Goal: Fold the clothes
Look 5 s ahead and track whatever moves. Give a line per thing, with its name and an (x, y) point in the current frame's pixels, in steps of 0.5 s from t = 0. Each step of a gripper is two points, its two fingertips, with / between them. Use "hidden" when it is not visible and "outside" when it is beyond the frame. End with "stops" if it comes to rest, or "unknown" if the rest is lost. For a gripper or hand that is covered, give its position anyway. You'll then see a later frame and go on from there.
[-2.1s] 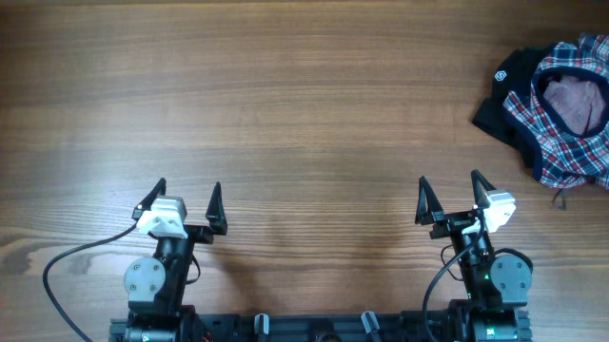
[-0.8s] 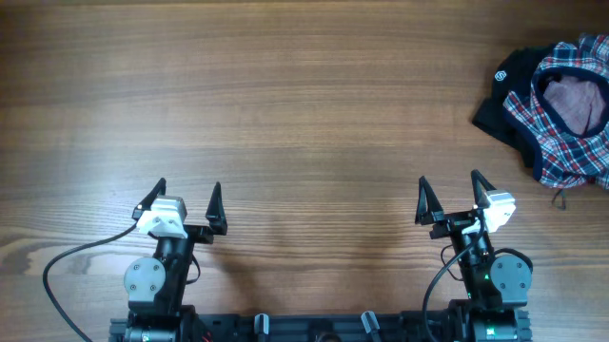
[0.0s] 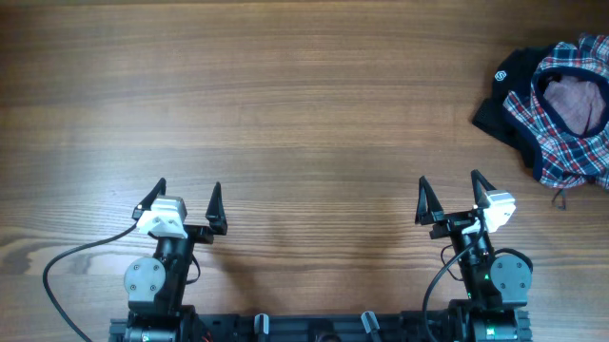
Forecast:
plaid sleeveless dress: (569, 112) (569, 112) (569, 112) (569, 112) (569, 112) (569, 112) (569, 112) (569, 112) (550, 108) (529, 103) (519, 116)
robot's right gripper: (424, 178)/(472, 172) (426, 178)/(475, 171) (438, 171)/(486, 162) (455, 117)/(513, 115) (505, 46)/(555, 61) (514, 63)/(560, 78) (524, 82)/(537, 86) (538, 78)/(538, 78) (560, 42)/(560, 42) (485, 12)/(485, 12) (390, 26)/(390, 26)

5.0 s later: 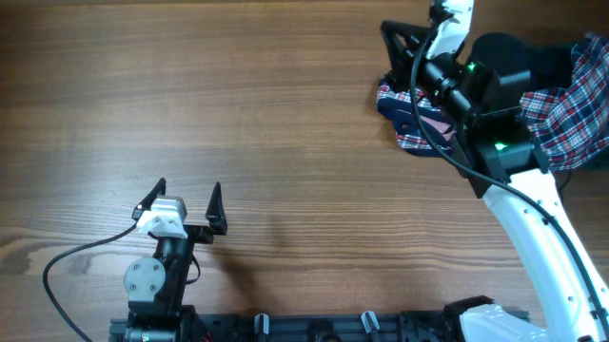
plaid sleeveless dress: (519, 116) (519, 116) (519, 116) (519, 116) (519, 117) (462, 97) (414, 106) (376, 120) (340, 129) (335, 136) (331, 143)
black garment with white logo: (528, 105) (528, 105) (528, 105) (528, 105) (528, 105) (538, 99) (545, 96) stops
robot's right gripper: (386, 26)/(386, 26) (360, 70)/(388, 67) (367, 93)/(395, 93) (377, 100)/(398, 99) (382, 90)/(382, 89) (292, 49)/(292, 49) (228, 56)/(228, 56) (192, 75)/(192, 75) (157, 88)/(157, 88) (140, 90)/(182, 67) (181, 62)/(223, 44)

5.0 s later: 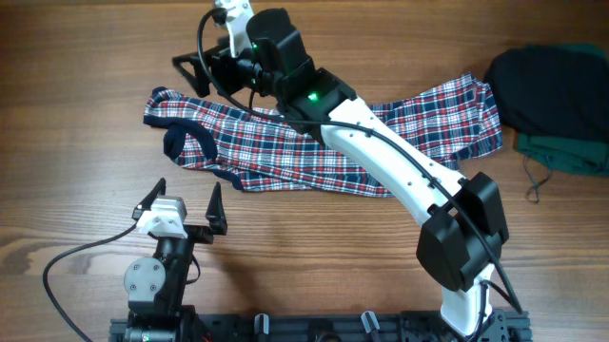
robot's left gripper: (165, 179)/(215, 183) (155, 181)/(206, 180) (175, 180)/(223, 185) (211, 160)/(250, 163) (208, 157)/(248, 154) (213, 165)/(250, 155) (218, 161)/(254, 147) (220, 156)/(253, 142) (236, 144)/(236, 143) stops
robot's right gripper: (181, 62)/(223, 44) (417, 49)/(460, 69) (460, 72)/(499, 101) (458, 85)/(498, 111) (458, 86)/(499, 112) (457, 88)/(499, 114) (457, 87)/(499, 113) (457, 93)/(499, 119) (479, 127)/(522, 160) (447, 167)/(474, 208) (435, 165)/(448, 206)

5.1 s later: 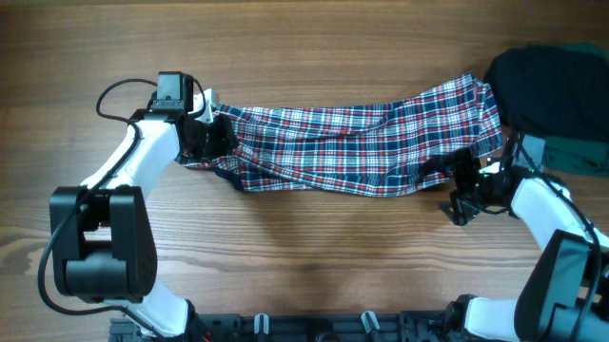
plaid sleeveless dress: (331, 143) (331, 143) (330, 142) (330, 139) (332, 140) (340, 157) (342, 179) (333, 171) (321, 149) stops
black garment with white logo: (548, 94) (548, 94) (548, 94) (546, 94) (542, 94) (537, 94) stops
robot's left gripper: (236, 143)/(236, 143) (236, 143)/(236, 143) (236, 143)/(236, 143) (228, 115)/(228, 115) (215, 105)/(215, 105) (193, 129)/(193, 129) (170, 157)/(171, 157) (184, 114)/(184, 114) (198, 81)/(198, 81) (205, 72)/(205, 72) (191, 66)/(211, 63)
robot's right gripper: (428, 163)/(438, 203) (435, 163)/(439, 180) (443, 167)/(443, 167) (472, 119)/(472, 119) (508, 78)/(508, 78) (539, 87)/(539, 87) (572, 103)/(572, 103) (541, 78)/(542, 78) (475, 45)/(475, 45) (453, 55)/(453, 56) (440, 44)/(479, 64)

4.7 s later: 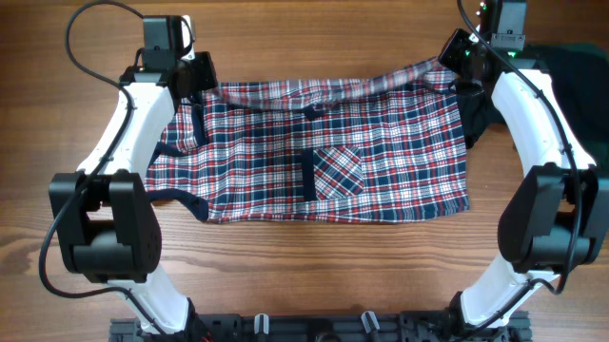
black garment with white logo: (533, 95) (533, 95) (531, 97) (538, 110) (542, 116) stops
robot's left gripper: (195, 71)/(208, 69) (191, 68)/(212, 65) (192, 70)/(211, 67) (192, 71)/(211, 68) (203, 92)/(223, 89) (220, 128)/(236, 123) (225, 121)/(241, 116) (221, 109)/(235, 105) (224, 101)/(236, 96) (227, 66)/(227, 66) (220, 59)/(229, 56)
robot's right gripper: (445, 49)/(458, 57) (497, 72)/(506, 77) (478, 102)/(478, 102) (547, 131)/(547, 131) (475, 67)/(511, 89) (416, 89)/(448, 109) (408, 89)/(439, 110) (412, 86)/(424, 95) (413, 86)/(423, 94) (422, 59)/(422, 59) (405, 55)/(426, 72)

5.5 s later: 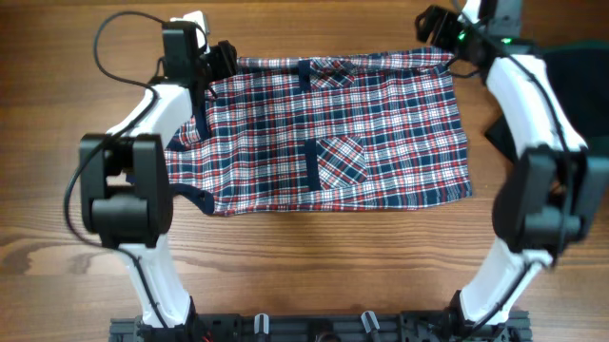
robot's left gripper: (210, 56)/(234, 50) (246, 75)/(246, 75) (263, 135)/(263, 135) (247, 159)/(277, 159) (246, 144)/(287, 144) (246, 143)/(286, 143) (241, 142)/(282, 143) (171, 127)/(215, 135) (158, 117)/(196, 132) (172, 119)/(209, 136) (177, 119)/(211, 135)
robot's right gripper: (419, 20)/(455, 32) (379, 70)/(387, 70) (404, 119)/(404, 119) (396, 131)/(422, 137) (407, 113)/(447, 122) (409, 138)/(450, 149) (416, 146)/(456, 164) (412, 114)/(452, 133) (409, 109)/(448, 128) stops

